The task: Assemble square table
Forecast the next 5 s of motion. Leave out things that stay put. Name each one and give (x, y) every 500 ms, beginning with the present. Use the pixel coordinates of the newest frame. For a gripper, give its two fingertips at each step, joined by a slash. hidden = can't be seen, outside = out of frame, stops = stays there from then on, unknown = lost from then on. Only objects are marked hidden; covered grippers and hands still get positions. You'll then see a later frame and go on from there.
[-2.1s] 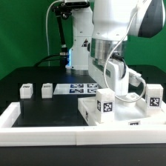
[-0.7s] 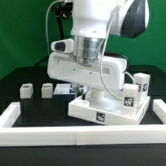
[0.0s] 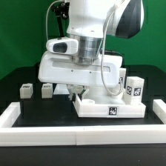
white square tabletop: (108, 102) (103, 100) (100, 102) (99, 103) (110, 106) (112, 108) (105, 109) (109, 110) (119, 112) (128, 113) (130, 114)
gripper: (74, 101)/(77, 101) (80, 103)/(82, 102) (84, 107)/(86, 106) (89, 108)/(90, 107) (114, 116)/(114, 115) (109, 116)/(110, 115) (108, 117)/(108, 116) (115, 120)/(115, 119) (126, 123)/(126, 122) (132, 123)/(131, 122) (137, 123)/(137, 122)

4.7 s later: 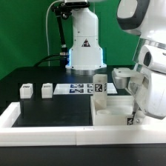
gripper: (137, 122)/(137, 121) (136, 123)/(135, 122) (131, 127)/(128, 116) (129, 124)/(126, 111) (114, 94)/(118, 87) (95, 84)/(110, 78) (89, 85)/(105, 79) (57, 81)/(81, 80) (38, 81)/(63, 80) (20, 80)/(46, 79) (8, 81)/(32, 82)

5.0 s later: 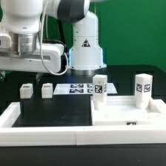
gripper: (8, 81)/(32, 82) (13, 82)/(37, 83) (25, 84)/(47, 84) (29, 84)/(51, 82) (32, 83)/(54, 81) (34, 84)/(55, 83) (35, 84)/(56, 83) (35, 87)/(56, 86) (34, 90)/(55, 89) (39, 90)/(52, 90) (41, 90)/(50, 90)

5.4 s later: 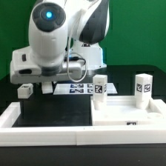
white table leg: (47, 86) (48, 77) (48, 74) (50, 70) (54, 69) (57, 68) (63, 69) (86, 71) (98, 72) (115, 77) (119, 79)
gripper: (41, 86)/(50, 85) (41, 76)/(51, 75) (43, 74)/(53, 73) (37, 68)/(49, 68) (35, 64)/(47, 64) (53, 64)/(65, 64) (52, 65)/(64, 65) (81, 67)/(94, 67) (90, 68)/(104, 68) (109, 73)/(123, 73) (112, 74)/(125, 74)

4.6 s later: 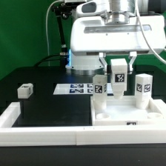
white table leg: (119, 78) (120, 79) (150, 87) (152, 91) (153, 96) (155, 101) (157, 101) (157, 102) stops
gripper: (111, 74)/(125, 73) (112, 74)/(126, 74) (138, 80)/(152, 79) (144, 86)/(158, 86) (147, 90)/(161, 90) (146, 95)/(160, 94) (150, 95)/(163, 95) (143, 96)/outside (141, 96)/outside (142, 94)/outside (141, 96)/outside

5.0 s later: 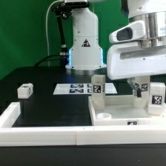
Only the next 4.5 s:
gripper: (141, 96)/outside (137, 94)/outside (148, 94)/(162, 93) (147, 93)/(162, 93) (150, 93)/(162, 94) (151, 92)/(162, 96) (145, 91)/outside (145, 94)/outside (144, 95)/outside (148, 95)/outside

